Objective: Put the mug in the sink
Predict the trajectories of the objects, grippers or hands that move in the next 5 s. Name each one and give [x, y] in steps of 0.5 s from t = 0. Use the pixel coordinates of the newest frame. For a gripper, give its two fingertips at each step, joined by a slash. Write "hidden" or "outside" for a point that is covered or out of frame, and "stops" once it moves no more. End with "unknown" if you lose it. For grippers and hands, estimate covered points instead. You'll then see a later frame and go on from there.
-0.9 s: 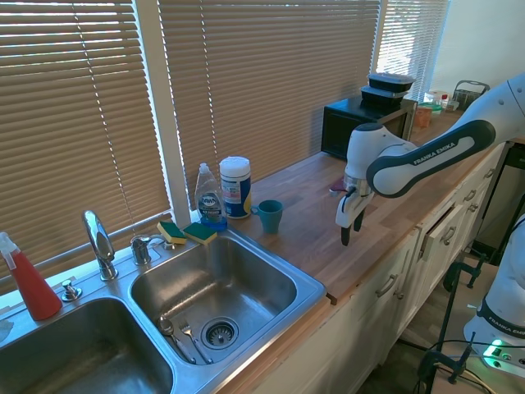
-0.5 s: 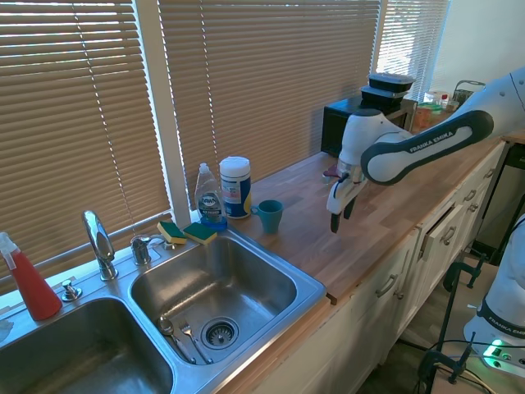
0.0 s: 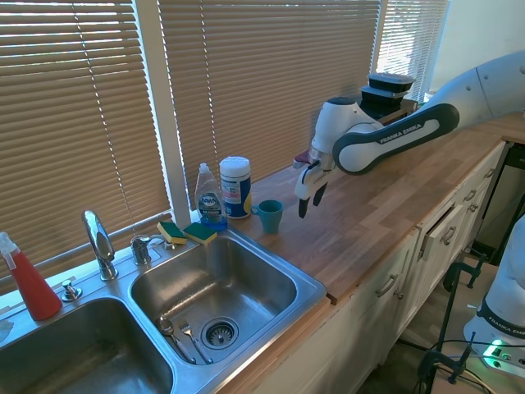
teal mug: [269, 216] [269, 216] [269, 216] [269, 216] [269, 216] [271, 217] [267, 215] [248, 237] [230, 273] [224, 291] [226, 297]
white robot gripper with black fingers: [302, 218]/[316, 205] [268, 213]/[283, 202] [256, 226]/[273, 214] [259, 231]/[274, 220] [262, 231]/[272, 222] [264, 228]/[270, 223] [260, 225]/[264, 222] [239, 248]/[243, 244] [222, 283]/[226, 279] [217, 301]/[222, 296] [220, 307]/[224, 302]

